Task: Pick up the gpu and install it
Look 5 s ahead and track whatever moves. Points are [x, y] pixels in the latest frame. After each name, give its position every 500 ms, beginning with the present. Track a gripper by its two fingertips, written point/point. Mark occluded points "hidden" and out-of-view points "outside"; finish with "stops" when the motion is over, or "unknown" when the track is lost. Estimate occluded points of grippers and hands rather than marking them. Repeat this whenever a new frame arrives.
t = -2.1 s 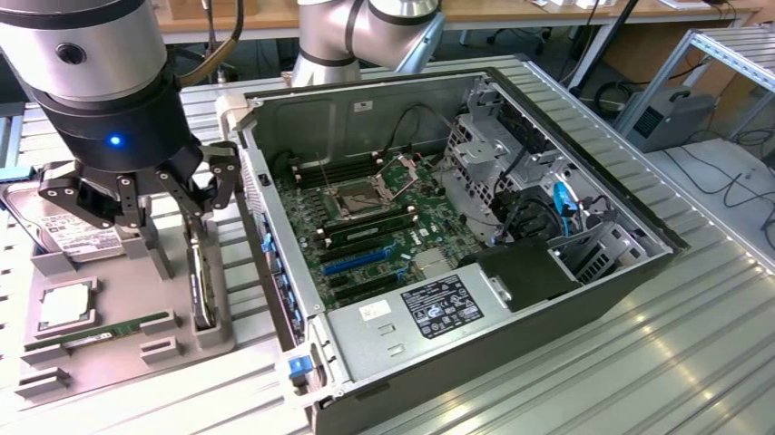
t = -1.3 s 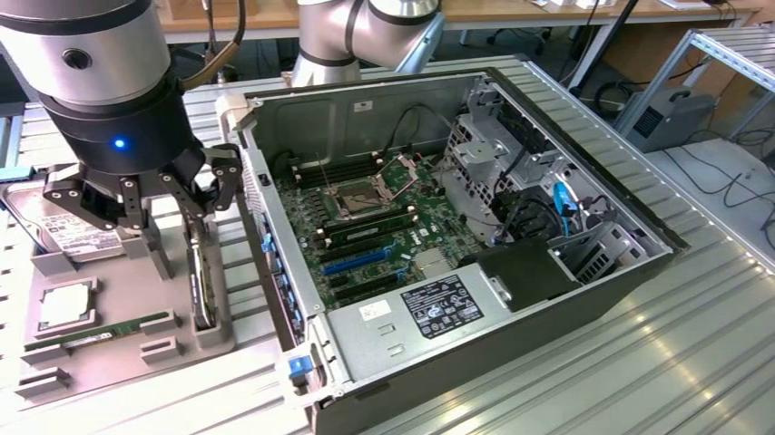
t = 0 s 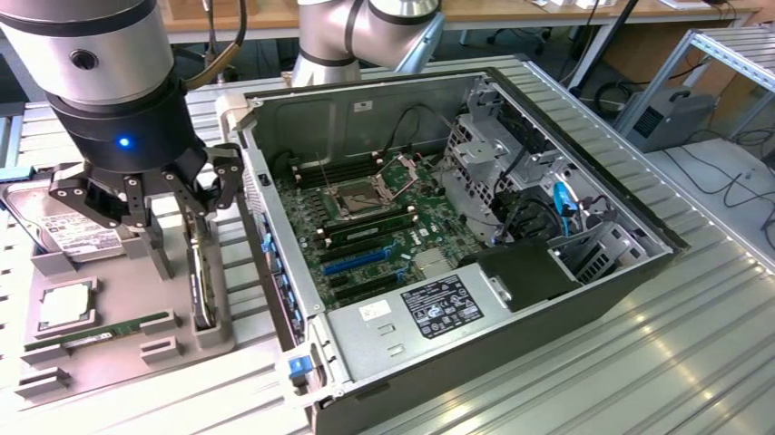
gripper: [205, 232]/[162, 240] [205, 231]/[162, 240] [205, 230]/[162, 239] [204, 229]/[162, 237] [203, 228]/[161, 236] [202, 228]/[161, 236] [202, 231]/[161, 239] [204, 238]/[165, 246] [208, 248]/[169, 255] [210, 251]/[174, 259] [214, 253]/[178, 260]

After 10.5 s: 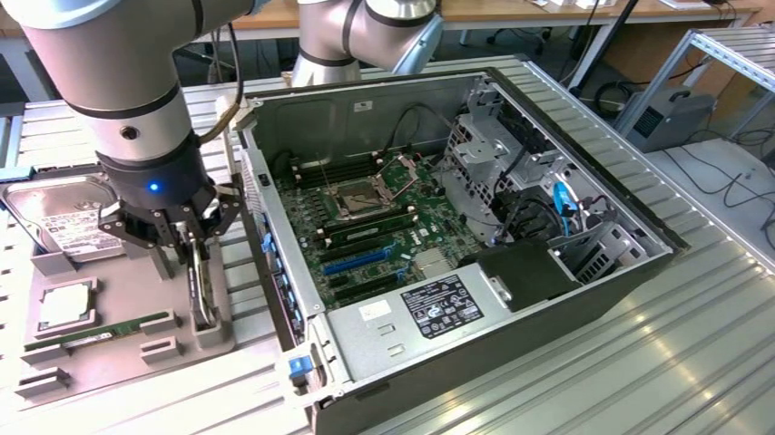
gripper: [205, 255]/[189, 258] [204, 252]/[188, 256] [203, 250]/[187, 253] [202, 248]/[186, 251] [202, 246]/[185, 249] [201, 244]/[185, 247] [200, 242]/[184, 245] stops

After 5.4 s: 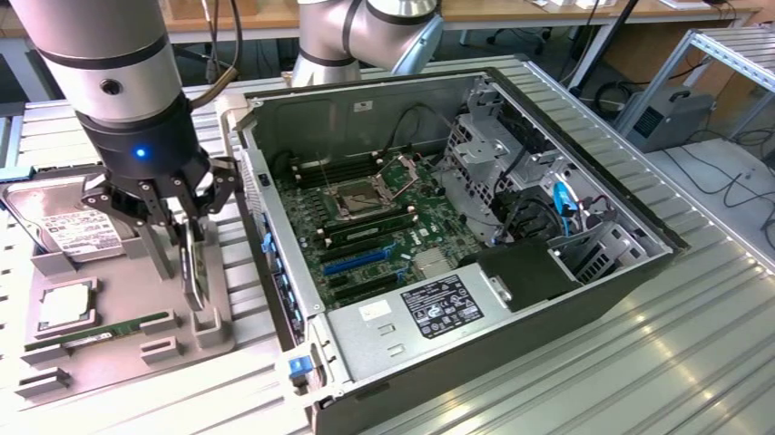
graphics card: [195, 261] [194, 259] [193, 258] [193, 256] [191, 254] [190, 252] [189, 249] [188, 247] [187, 244] [185, 240] [183, 236]
gripper: [198, 235]/[181, 239] [198, 234]/[181, 237] [197, 232]/[180, 235] [196, 230]/[179, 233] [195, 227]/[178, 230] [195, 224]/[177, 228] [194, 222]/[176, 225] [193, 219]/[175, 222] [192, 215]/[173, 219] [190, 211]/[172, 215] [189, 207]/[170, 210]

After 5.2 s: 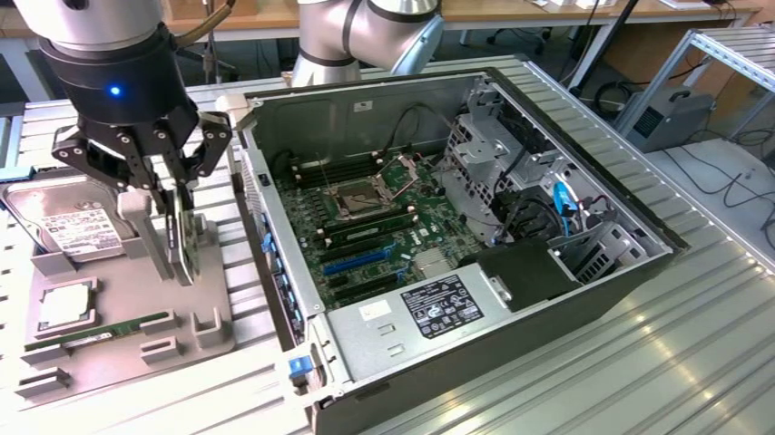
graphics card: [183, 234] [182, 230] [180, 226] [180, 221] [179, 217] [178, 214] [177, 211] [176, 208] [175, 205] stops
gripper: [188, 205]/[169, 208] [186, 200]/[167, 204] [185, 195]/[165, 198] [183, 191]/[164, 194] [182, 186]/[162, 189] [180, 182]/[160, 185] [179, 178]/[158, 181] [178, 174]/[157, 177] [177, 171]/[156, 174] stops

